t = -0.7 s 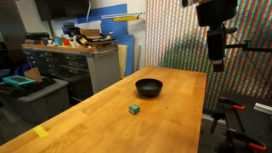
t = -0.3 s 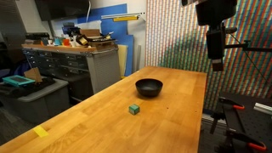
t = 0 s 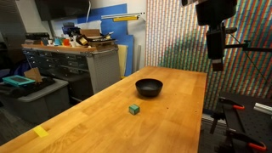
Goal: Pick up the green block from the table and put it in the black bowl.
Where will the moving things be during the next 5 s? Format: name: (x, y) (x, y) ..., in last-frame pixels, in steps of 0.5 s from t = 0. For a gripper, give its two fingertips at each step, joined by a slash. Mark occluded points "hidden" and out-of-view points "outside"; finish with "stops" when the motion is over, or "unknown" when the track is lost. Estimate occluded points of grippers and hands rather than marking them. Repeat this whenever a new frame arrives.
gripper: (219, 56)/(217, 69) (219, 56)/(217, 69) (210, 52)/(205, 62) (188, 45)/(179, 52) (169, 49)/(161, 56) (166, 50)/(159, 56) (166, 50)/(159, 56) (153, 64)/(143, 71) (147, 81)/(136, 89) (142, 91)/(130, 98) (139, 100)/(126, 107)

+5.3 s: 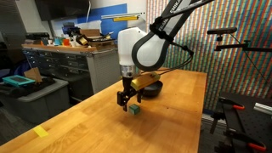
green block: (134, 109) (134, 109) (133, 109) (132, 102) (134, 91) (138, 84) (142, 81) (147, 83) (149, 86) (149, 89) (149, 90)
gripper: (139, 103)/(126, 111) (138, 106)/(128, 113) (134, 108)/(129, 111) (132, 102)/(126, 105) (135, 90)/(130, 92) (140, 83)/(134, 85) (144, 81)/(138, 82) (148, 83)/(143, 85) (151, 86)/(146, 88) (152, 87)/(145, 90) (152, 82)/(140, 86)

